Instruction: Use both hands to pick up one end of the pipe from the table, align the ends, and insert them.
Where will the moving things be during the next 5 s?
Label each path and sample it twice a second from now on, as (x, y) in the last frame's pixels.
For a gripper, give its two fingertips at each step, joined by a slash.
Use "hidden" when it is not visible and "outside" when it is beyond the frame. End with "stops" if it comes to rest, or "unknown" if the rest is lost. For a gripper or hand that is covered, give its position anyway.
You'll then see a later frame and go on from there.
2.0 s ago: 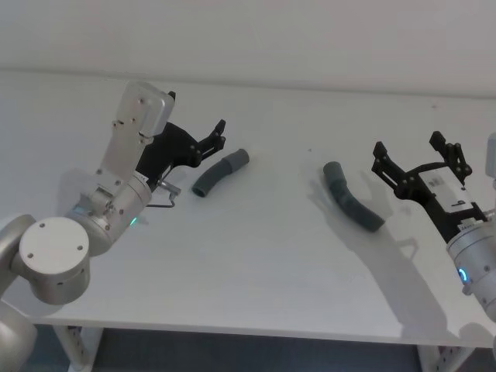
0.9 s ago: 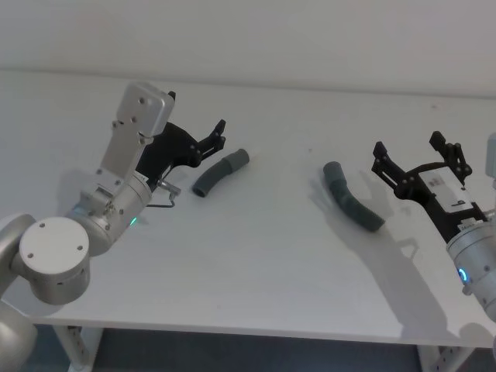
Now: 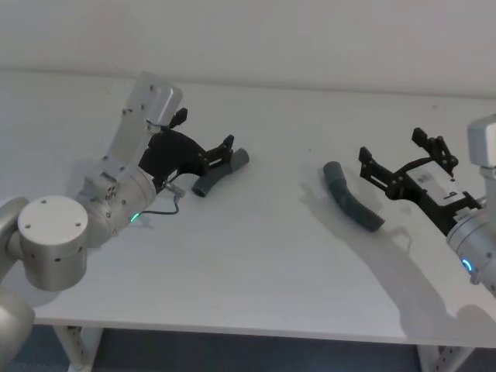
robot's left gripper: (186, 112)/(231, 140) (194, 135)/(236, 161) (189, 144)/(229, 170) (199, 147)/(236, 174) (209, 148)/(243, 175) (211, 150)/(245, 178) (212, 152)/(245, 181) (212, 154)/(244, 182) (211, 158)/(242, 185) (215, 162)/(238, 182) (216, 163)/(237, 181)
robot's right gripper: (363, 150)/(414, 131) (350, 164)/(396, 144) (348, 172)/(392, 155) (350, 175)/(393, 160) (342, 185)/(383, 169) (330, 192)/(370, 175) (324, 197)/(364, 180) (322, 198)/(362, 181) (322, 197)/(361, 181) (329, 193)/(353, 184) (336, 191)/(348, 186)

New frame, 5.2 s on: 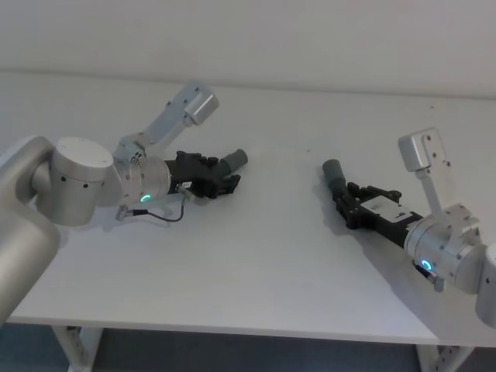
grey hose with white connector: (222, 169) (222, 169) (224, 170) (224, 170) (224, 170) (222, 168) (221, 153) (221, 138) (220, 130) (218, 125) (216, 126)
plain grey hose: (347, 198) (347, 198) (347, 198) (347, 198) (347, 198) (352, 195) (367, 181) (375, 177) (368, 196) (363, 212) (363, 212)
robot's left gripper: (216, 164)/(236, 181) (217, 165)/(234, 180) (219, 167)/(232, 178) (219, 168)/(230, 177) (220, 168)/(230, 177) (219, 166)/(229, 176) (217, 150)/(226, 162) (224, 125)/(232, 140) (228, 116)/(232, 134) (226, 113)/(226, 131) (225, 112)/(224, 131)
robot's right gripper: (336, 191)/(348, 186) (336, 191)/(348, 186) (336, 191)/(348, 186) (336, 191)/(348, 186) (336, 191)/(348, 186) (339, 189)/(350, 184) (354, 175)/(366, 169) (372, 156)/(385, 147) (380, 149)/(392, 136) (381, 152)/(396, 133) (373, 165)/(404, 123)

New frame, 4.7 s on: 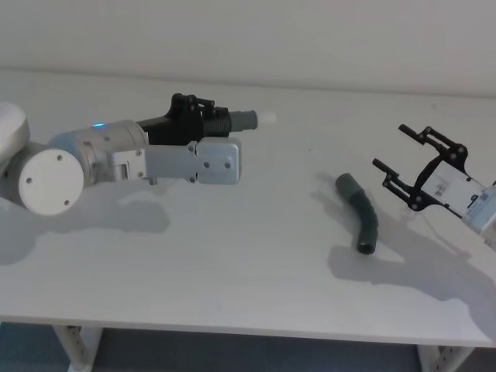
robot's right gripper: (377, 158)/(399, 128) (369, 172)/(405, 122) (361, 179)/(395, 130) (353, 186)/(386, 141) (349, 194)/(381, 153) (349, 197)/(380, 158) (348, 203)/(378, 168) (342, 211)/(370, 184) (336, 214)/(363, 192) (334, 214)/(358, 195) (333, 216)/(356, 198)

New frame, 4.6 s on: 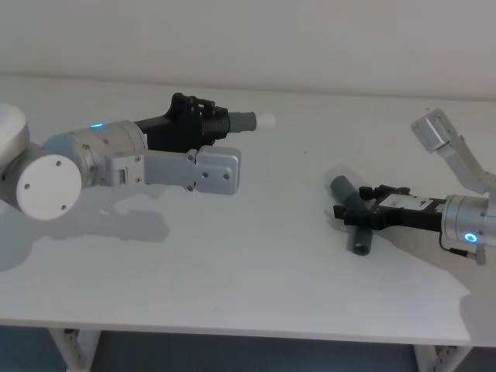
robot's right gripper: (334, 214)/(357, 196) (333, 216)/(356, 198) (333, 217)/(356, 199) (332, 218)/(356, 199) (332, 218)/(356, 200) (331, 220)/(358, 199) (333, 220)/(360, 198) (337, 216)/(366, 192) (342, 210)/(371, 186) (340, 210)/(369, 185) (336, 210)/(363, 187)

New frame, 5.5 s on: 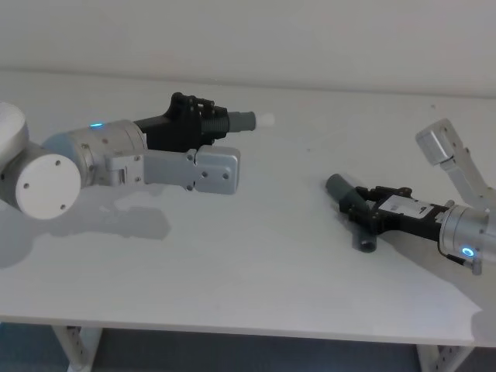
plain grey hose: (357, 210) (355, 208) (363, 206) (376, 195) (374, 187) (355, 186) (336, 185) (324, 184) stops
robot's right gripper: (341, 203)/(355, 191) (344, 202)/(353, 194) (349, 198)/(359, 190) (362, 186)/(371, 175) (360, 180)/(369, 165) (323, 177)/(331, 160) (304, 165)/(311, 148) (297, 157)/(305, 141) (295, 157)/(303, 142) (290, 164)/(305, 134) (287, 174)/(310, 125)

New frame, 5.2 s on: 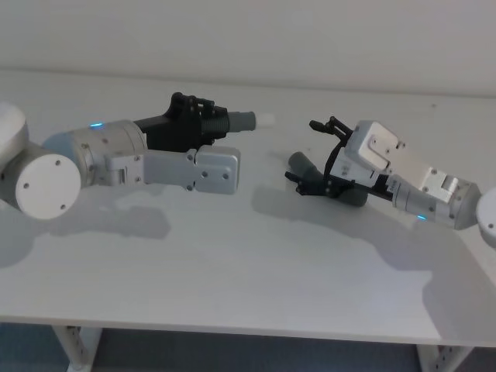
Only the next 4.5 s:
robot's right gripper: (287, 173)/(310, 125) (294, 172)/(311, 126) (308, 171)/(325, 130) (325, 177)/(341, 141) (330, 193)/(342, 161) (323, 205)/(336, 169) (318, 204)/(331, 167) (319, 195)/(326, 173) (322, 189)/(326, 178) (323, 187)/(327, 175)

